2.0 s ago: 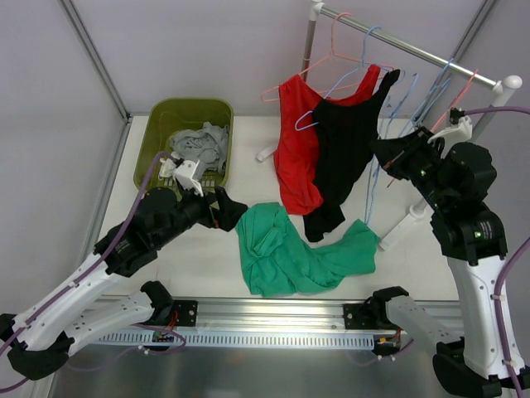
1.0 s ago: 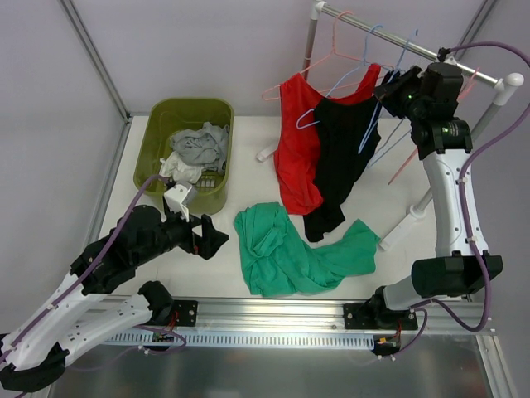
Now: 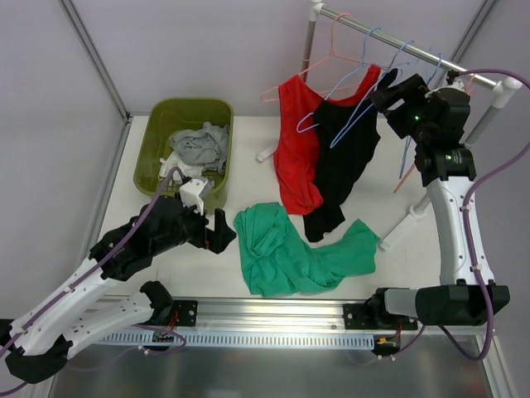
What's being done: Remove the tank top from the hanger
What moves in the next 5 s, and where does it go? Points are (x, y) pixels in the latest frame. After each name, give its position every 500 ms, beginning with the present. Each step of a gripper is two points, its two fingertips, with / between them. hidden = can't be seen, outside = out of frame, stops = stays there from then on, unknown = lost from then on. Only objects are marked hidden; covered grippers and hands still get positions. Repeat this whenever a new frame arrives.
green tank top: (298, 253) (298, 253) (302, 257) (320, 270) (337, 276) (337, 280) (300, 264) (253, 202) (198, 101) (182, 115) (193, 158)
blue wire hanger: (373, 99) (387, 112) (380, 106) (376, 105) (373, 103) (375, 104) (378, 104) (373, 102) (371, 101) stops
robot's left gripper: (210, 221)/(236, 233) (234, 216)/(262, 225) (262, 238)/(285, 245) (287, 255)/(306, 262) (321, 266)/(343, 279) (341, 288)/(342, 288) (293, 258)/(295, 259) (252, 181)/(254, 181) (177, 66)/(181, 65) (163, 69)/(165, 68) (154, 99)/(187, 92)
robot's right gripper: (372, 94)/(386, 111) (380, 120)/(402, 130) (370, 190)/(396, 179) (364, 195)/(389, 184) (362, 196)/(387, 185) (361, 197)/(386, 186) (362, 196)/(387, 186) (366, 191)/(391, 181) (366, 187)/(391, 178) (363, 184)/(388, 177) (356, 171)/(377, 168)

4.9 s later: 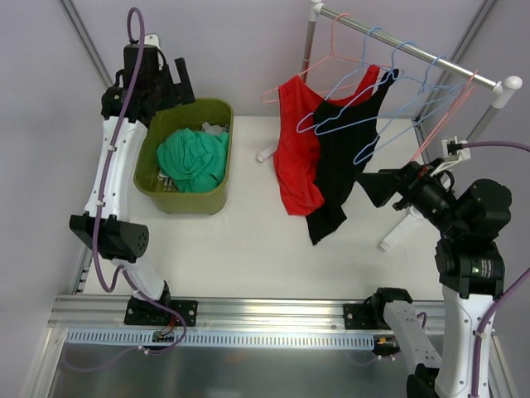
black tank top: (344, 155) (344, 155) (344, 155) (344, 155) (342, 156) (343, 154) (343, 154) (341, 165) (343, 185) (330, 209) (323, 216)
blue wire hanger: (369, 99) (368, 99) (370, 100) (373, 101) (373, 102) (379, 104) (380, 105) (386, 108) (387, 108) (384, 107) (380, 105)
blue wire hanger: (349, 90) (349, 90) (349, 90) (349, 90) (346, 89) (352, 84) (356, 94) (362, 131) (381, 163) (362, 189) (346, 195)
robot's left gripper: (158, 100)/(190, 93) (144, 151)/(177, 143) (147, 202)/(179, 195) (148, 204)/(180, 197) (153, 204)/(184, 198) (154, 203)/(185, 198) (156, 203)/(186, 199) (162, 203)/(192, 199) (215, 175)/(237, 187) (270, 134)/(288, 163) (297, 135)/(306, 145)
robot's right gripper: (358, 173)/(380, 170) (363, 138)/(377, 137) (344, 80)/(363, 90) (325, 85)/(342, 93) (333, 91)/(333, 91) (338, 87)/(338, 87) (337, 100)/(337, 100) (342, 144)/(342, 144) (375, 208)/(375, 208) (347, 224)/(347, 224) (344, 228)/(344, 228)

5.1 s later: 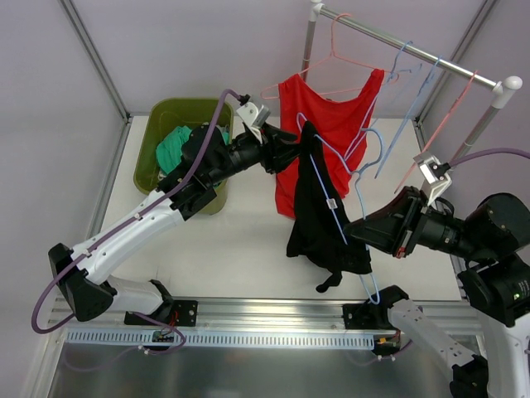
black tank top: (323, 216) (314, 211) (303, 211) (301, 213) (296, 215) (295, 235) (298, 247) stops
blue wire hanger: (379, 105) (374, 102) (373, 102) (373, 101) (374, 102) (375, 102) (376, 103) (377, 104) (389, 109) (401, 114) (400, 115)
blue wire hanger: (345, 195) (332, 201) (325, 217) (324, 221) (309, 221) (319, 166) (336, 115) (343, 100) (357, 105) (374, 109) (377, 109)
robot's left gripper: (298, 136)/(306, 145) (282, 130)/(283, 131) (230, 125)/(231, 125) (246, 136)/(246, 136) (225, 116)/(226, 116) (266, 183)/(266, 183) (289, 245)/(289, 245) (263, 236)/(283, 249) (240, 225)/(263, 238) (237, 228)/(261, 241) (237, 230)/(262, 243)
robot's right gripper: (343, 227)/(343, 227) (335, 226)/(335, 226) (337, 255)/(337, 255) (334, 256)/(334, 256) (323, 271)/(323, 271) (320, 210)/(320, 210) (314, 134)/(314, 134) (315, 116)/(315, 116) (318, 108)/(318, 108) (350, 102)/(350, 102) (356, 107)/(356, 107)

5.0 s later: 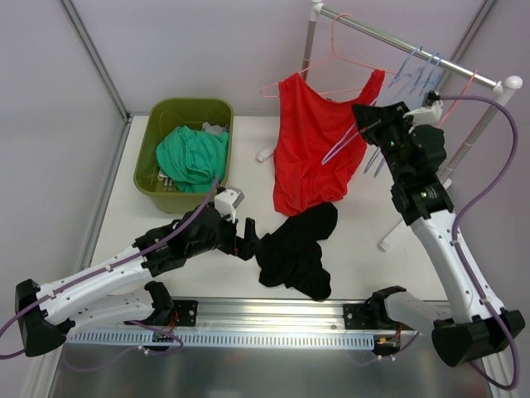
black tank top: (298, 251) (298, 251) (298, 251) (298, 251) (298, 251) (298, 251) (300, 254) (275, 214) (219, 118) (192, 141) (191, 157)
blue wire hanger: (399, 115) (400, 114) (396, 113) (402, 115) (406, 116) (411, 116) (408, 119) (410, 118) (407, 118) stops
blue wire hanger: (377, 109) (359, 93) (365, 96) (374, 101) (377, 102) (377, 101) (381, 104) (378, 102) stops
robot's left gripper: (237, 231)/(262, 243) (235, 235)/(260, 247) (235, 237)/(260, 249) (236, 239)/(261, 251) (257, 227)/(283, 239) (283, 239)/(306, 254) (297, 265)/(298, 266) (280, 207)/(282, 208) (197, 94)/(199, 94) (183, 124)/(188, 122) (147, 124)/(179, 111)
robot's right gripper: (354, 105)/(354, 105) (341, 81)/(341, 81) (347, 92)/(347, 92) (346, 91)/(354, 106) (351, 125)/(368, 141) (346, 182)/(367, 178) (349, 217)/(370, 203) (347, 218)/(369, 205) (347, 220)/(369, 207) (345, 219)/(367, 207) (353, 209)/(381, 204)

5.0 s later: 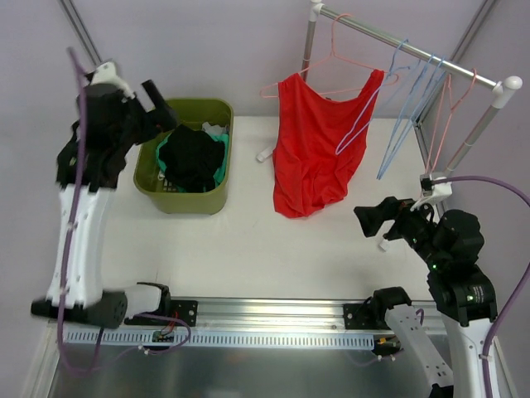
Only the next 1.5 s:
robot's left gripper: (142, 125)/(174, 112) (135, 211)/(168, 203) (138, 218)/(171, 210) (139, 218)/(171, 210)
robot's right gripper: (356, 207)/(385, 204) (387, 210)/(425, 211) (389, 220)/(426, 223) (388, 220)/(425, 224)

